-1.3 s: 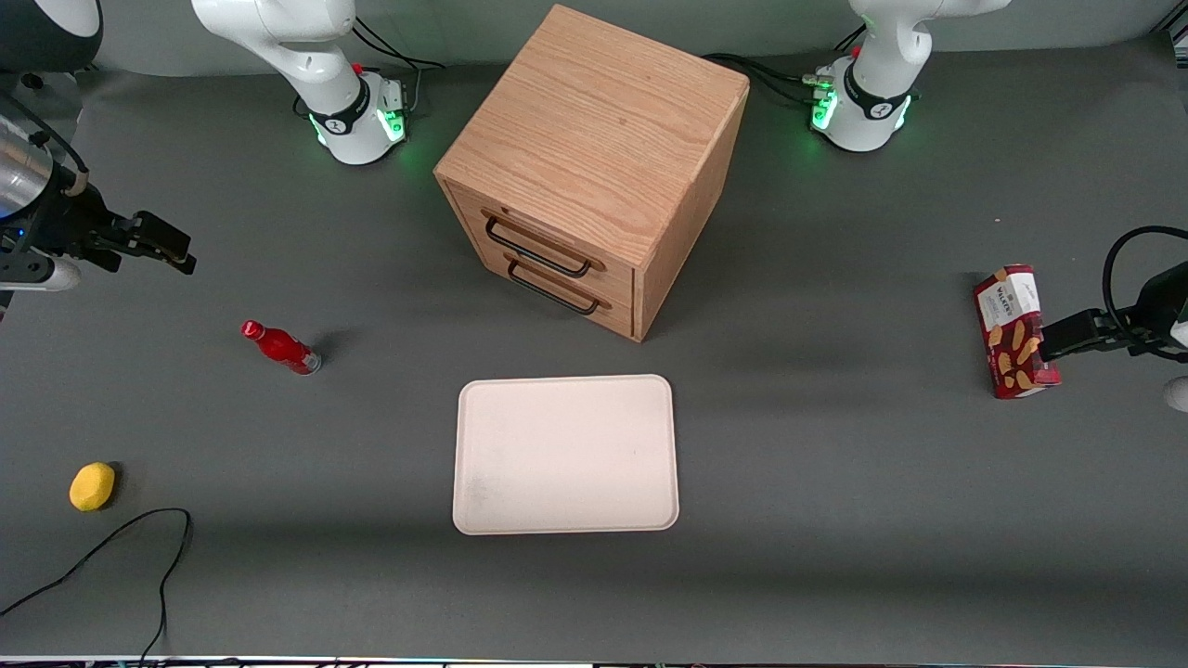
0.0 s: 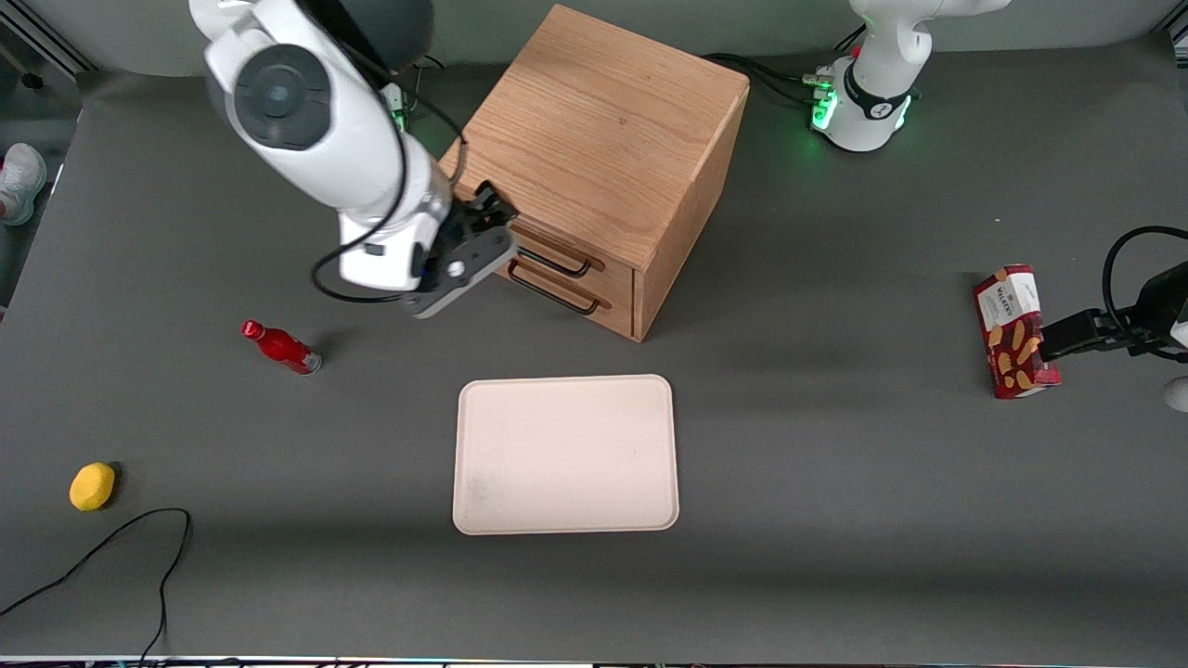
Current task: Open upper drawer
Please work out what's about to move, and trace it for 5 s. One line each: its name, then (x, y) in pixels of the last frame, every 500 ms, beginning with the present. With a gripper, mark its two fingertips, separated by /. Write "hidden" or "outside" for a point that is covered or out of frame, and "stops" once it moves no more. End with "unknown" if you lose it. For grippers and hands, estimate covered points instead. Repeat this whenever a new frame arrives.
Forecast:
upper wooden drawer with black handle: (575, 174) (575, 174) (575, 174) (575, 174) (575, 174) (569, 186) (545, 228) (520, 270) (502, 303) (497, 314) (494, 319)
gripper: (448, 277)/(504, 235) (495, 278)/(539, 229) (505, 287)/(543, 238) (502, 295)/(536, 245) (504, 299)/(537, 249) (505, 312)/(537, 264) (455, 359)/(489, 310) (419, 398)/(459, 351) (393, 430)/(436, 386) (364, 447)/(412, 403) (295, 417)/(350, 371)

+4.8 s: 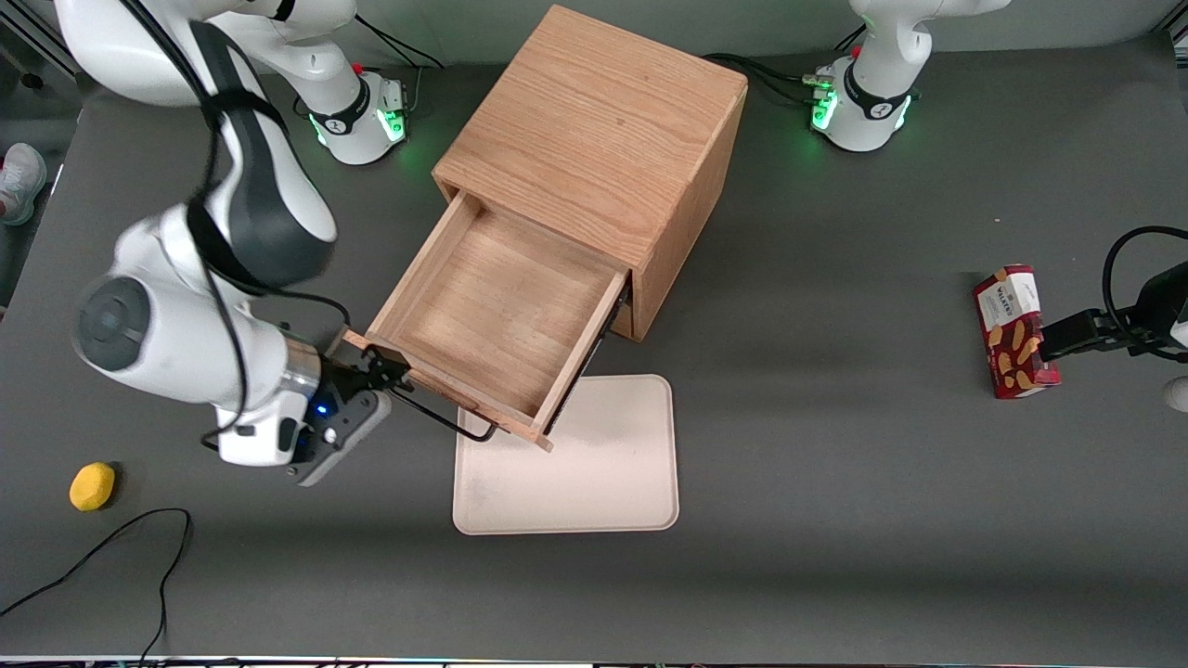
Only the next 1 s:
gripper: (357, 434)/(406, 387) (166, 368)/(231, 336) (108, 315)/(176, 315)

